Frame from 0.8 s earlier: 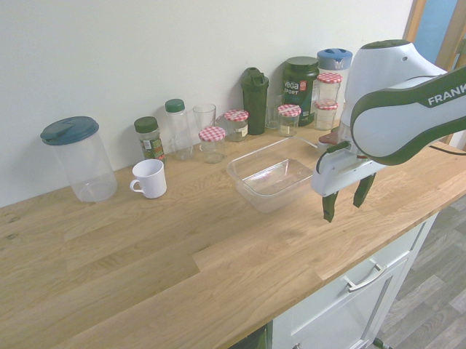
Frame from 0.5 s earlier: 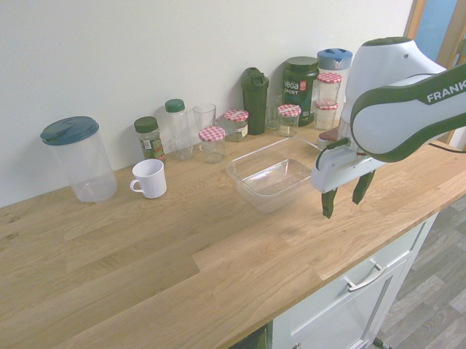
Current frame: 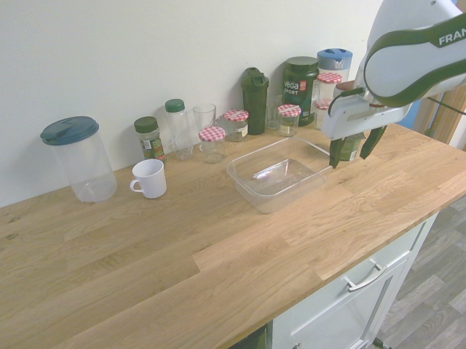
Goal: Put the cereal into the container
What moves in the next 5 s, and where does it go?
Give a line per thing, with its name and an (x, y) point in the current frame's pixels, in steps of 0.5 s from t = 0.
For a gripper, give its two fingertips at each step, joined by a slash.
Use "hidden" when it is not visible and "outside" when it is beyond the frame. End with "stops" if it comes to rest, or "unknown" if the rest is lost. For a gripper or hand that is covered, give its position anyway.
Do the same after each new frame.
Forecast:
dark green cereal cup: (347, 144) (347, 144) (347, 144) (347, 143) (347, 142) (346, 134) (342, 119) (323, 111) (296, 138) (281, 158) (276, 160)
robot gripper: (333, 167)/(363, 158) (340, 158)/(368, 152) (343, 151)/(370, 149) (336, 153)/(363, 151) (333, 150)/(359, 149) (332, 141)/(357, 141) (328, 126)/(354, 125) (308, 119)/(336, 115) (283, 148)/(310, 141) (269, 169)/(295, 160) (264, 170)/(290, 163)

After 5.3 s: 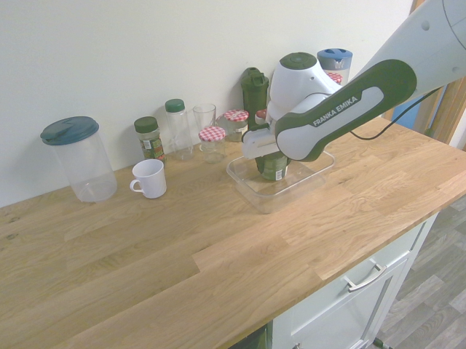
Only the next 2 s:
robot gripper: (261, 172)/(287, 164) (258, 171)/(287, 164) (258, 172)/(287, 165) (261, 177)/(290, 169) (269, 168)/(297, 160)

